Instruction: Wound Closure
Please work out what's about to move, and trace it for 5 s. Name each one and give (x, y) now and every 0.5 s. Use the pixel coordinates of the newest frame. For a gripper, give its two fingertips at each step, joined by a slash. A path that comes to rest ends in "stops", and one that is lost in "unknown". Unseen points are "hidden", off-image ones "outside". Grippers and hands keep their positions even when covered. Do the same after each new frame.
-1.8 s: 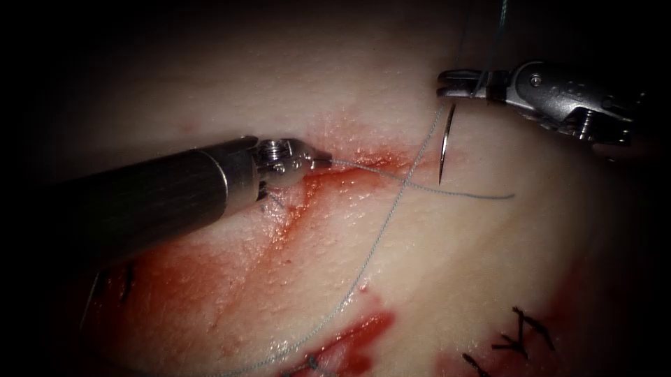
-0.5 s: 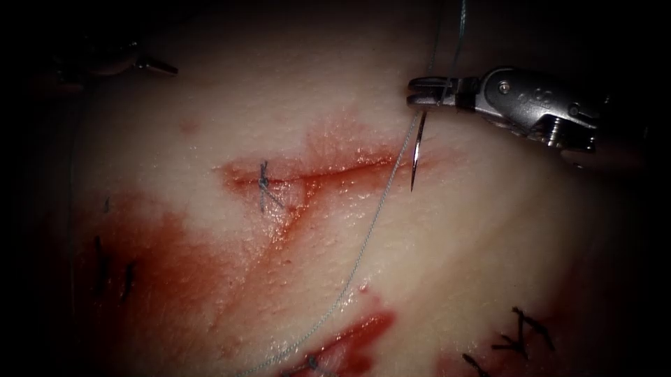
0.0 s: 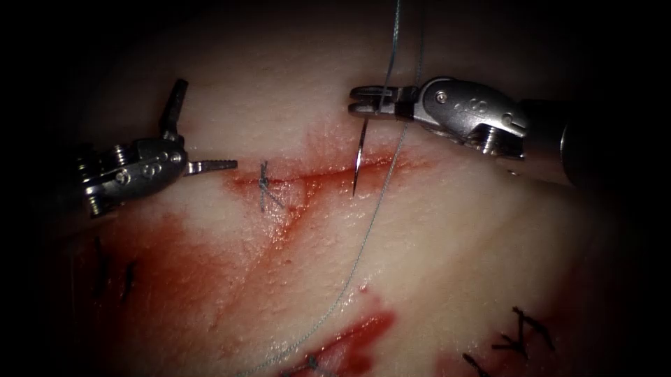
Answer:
curved suture needle: (362, 143) (320, 133) (304, 132) (299, 140) (296, 157) (294, 170) (294, 166) (294, 165) (293, 176) (292, 199) (295, 197)
blue-green suture thread: (366, 235) (368, 226) (369, 216) (369, 209) (365, 207) (361, 205) (356, 201) (352, 199) (354, 199) (355, 201) (341, 199)
left gripper: (182, 81)/(237, 164) (320, 217)/(323, 225) (316, 209)/(321, 223) (305, 211)/(311, 228) (299, 212)/(307, 232) (294, 212)/(304, 234) (294, 211)/(304, 233) (293, 211)/(301, 234) (284, 218)/(289, 241) stops
right gripper: (350, 93)/(349, 108) (311, 98)/(310, 113) (292, 101)/(291, 115) (283, 111)/(282, 124) (280, 130)/(279, 143) (277, 143)/(276, 156) (276, 132)/(275, 146) (275, 124)/(275, 139) (277, 136)/(276, 148) (278, 160)/(276, 171) (282, 137)/(284, 179)

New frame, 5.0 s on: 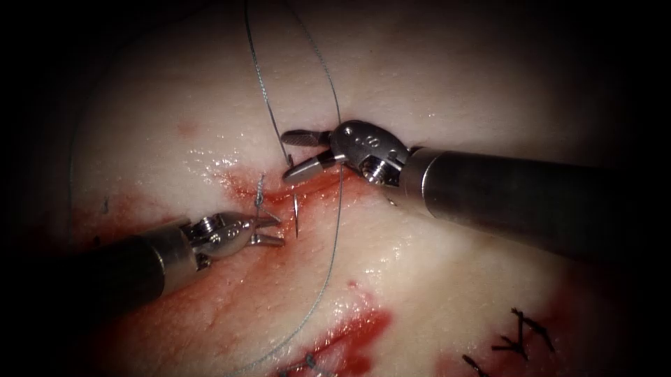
curved suture needle: (295, 197) (292, 191) (295, 188) (298, 199) (300, 199) (303, 195) (299, 188) (297, 177) (297, 165) (297, 153) (301, 146)
left gripper: (280, 221)/(284, 242) (280, 221)/(284, 242) (276, 224)/(280, 246) (278, 217)/(279, 240) (294, 206)/(290, 235) (316, 198)/(307, 235) (324, 210)/(324, 227) (324, 210)/(326, 223) (322, 206)/(325, 221) (322, 201)/(325, 217) (328, 193)/(331, 209)
right gripper: (282, 137)/(284, 179) (277, 121)/(270, 159) (269, 134)/(266, 147) (280, 146)/(280, 174) (293, 144)/(293, 177) (308, 138)/(307, 164) (317, 126)/(315, 150) (318, 138)/(318, 162) (317, 157)/(319, 179) (317, 170)/(321, 190) (323, 158)/(326, 176)

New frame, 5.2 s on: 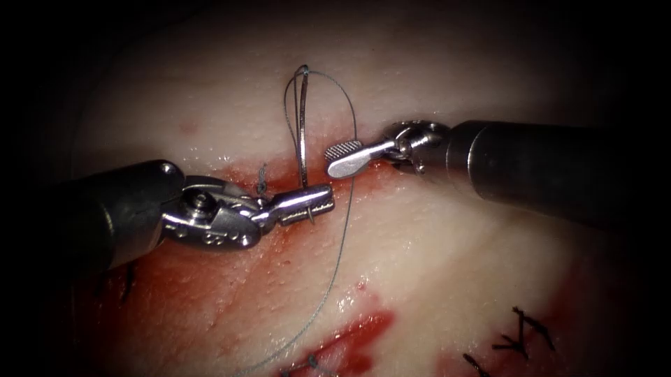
curved suture needle: (302, 142) (315, 152) (325, 161) (326, 163) (325, 166) (323, 169) (323, 177) stops
left gripper: (330, 190)/(333, 205) (342, 194)/(345, 208) (352, 198)/(355, 210) (354, 198)/(357, 210) (355, 201)/(358, 214) (356, 205)/(360, 217) (334, 199)/(339, 239) (298, 191)/(303, 243) (293, 204)/(293, 213) (307, 196)/(306, 204) (303, 180)/(302, 188)
right gripper: (325, 154)/(328, 171) (322, 145)/(329, 160) (317, 139)/(328, 152) (305, 147)/(315, 156) (304, 155)/(309, 161) (294, 147)/(306, 158) (298, 151)/(299, 161) (300, 143)/(301, 155) (299, 137)/(299, 148) stops

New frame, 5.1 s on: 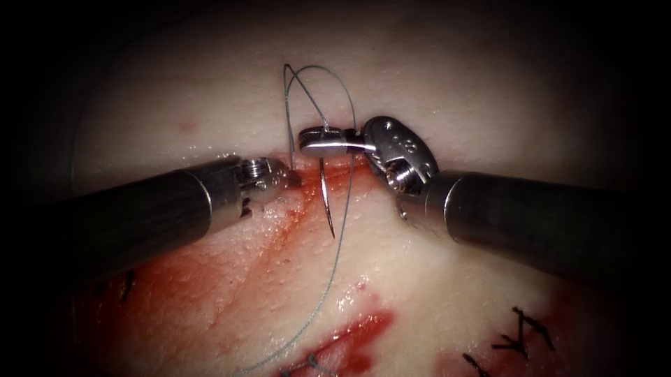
curved suture needle: (324, 181) (321, 180) (302, 167) (296, 169) stops
blue-green suture thread: (350, 188) (349, 191) (346, 192) (342, 197) (340, 199) (340, 199) (339, 196) (340, 195) (344, 193) (349, 192) (353, 192)
left gripper: (301, 177)/(300, 184) (295, 178)/(294, 185) (294, 178)/(292, 187) (294, 173)/(291, 186) (293, 169)/(287, 187) (281, 171)/(277, 197) (285, 190)/(288, 212) (309, 232)/(310, 240) (306, 239)/(307, 247) (304, 239)/(305, 247) (297, 237)/(298, 244)
right gripper: (300, 136)/(301, 148) (298, 131)/(299, 145) (281, 119)/(280, 132) (275, 127)/(273, 140) (273, 134)/(270, 147) (273, 129)/(270, 143) (273, 127)/(271, 141) (275, 125)/(273, 138) stops

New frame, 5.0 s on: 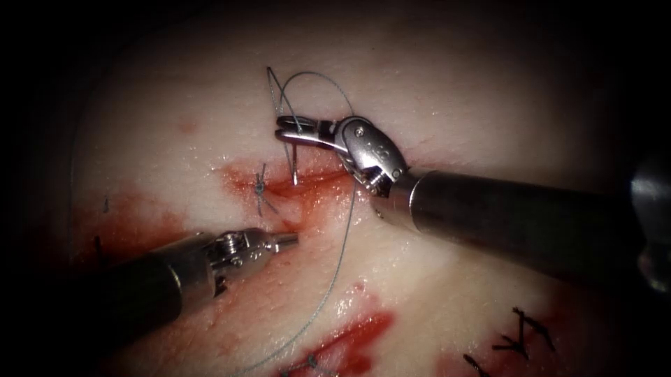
curved suture needle: (295, 168) (296, 170) (299, 172) (298, 192) (299, 214) (300, 186) (295, 174) (295, 177) (294, 181) (294, 227) (294, 283)
blue-green suture thread: (353, 192) (356, 192) (361, 192) (363, 192) (364, 194) (366, 192) (366, 192) (365, 193) (365, 194) (364, 198) (362, 202)
left gripper: (297, 237)/(298, 244) (291, 238)/(292, 245) (294, 237)/(295, 244) (292, 240)/(294, 247) (284, 239)/(285, 248) (286, 226)/(286, 245) (291, 202)/(293, 242) (298, 209)/(300, 237) (305, 216)/(308, 231) (298, 253)/(299, 267) (287, 298)/(286, 314)
right gripper: (277, 121)/(276, 134) (276, 126)/(275, 137) (280, 129)/(279, 139) (277, 156)/(276, 165) (277, 184)/(276, 192) (309, 155)/(315, 175) (355, 124)/(362, 145) (351, 129)/(358, 150) (347, 133)/(353, 155) (333, 152)/(342, 183) (316, 174)/(328, 216)

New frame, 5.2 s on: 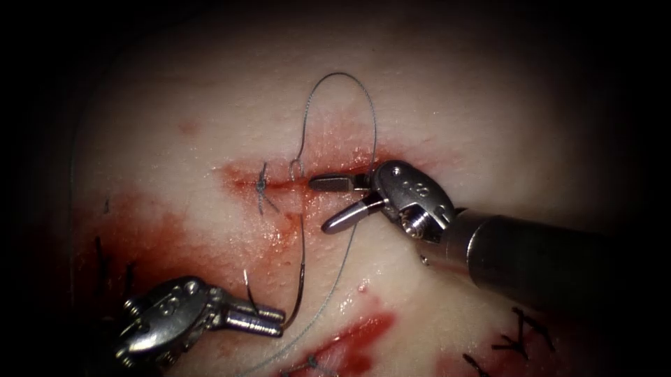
curved suture needle: (294, 306) (278, 330) (245, 305) (209, 267) (157, 177) (111, 157) (109, 154) (112, 156) (114, 157) stops
blue-green suture thread: (362, 204) (360, 210) (356, 218) (352, 226) (294, 243) (286, 231) (284, 230) (274, 238) (258, 256) (252, 251) (246, 247)
left gripper: (283, 315)/(281, 332) outside outside (203, 331)/(206, 356) (163, 213)/(170, 236) (116, 187)/(125, 209) (116, 185)/(125, 206) (120, 186)/(131, 207) stops
right gripper: (309, 183)/(323, 229) (301, 198)/(312, 246) (299, 212)/(304, 243) (298, 226)/(298, 236) (257, 306)/(258, 336) (273, 244)/(270, 302) (291, 204)/(285, 255) (288, 207)/(285, 244) (281, 249)/(281, 259) (271, 286)/(273, 324) (263, 316)/(266, 376)

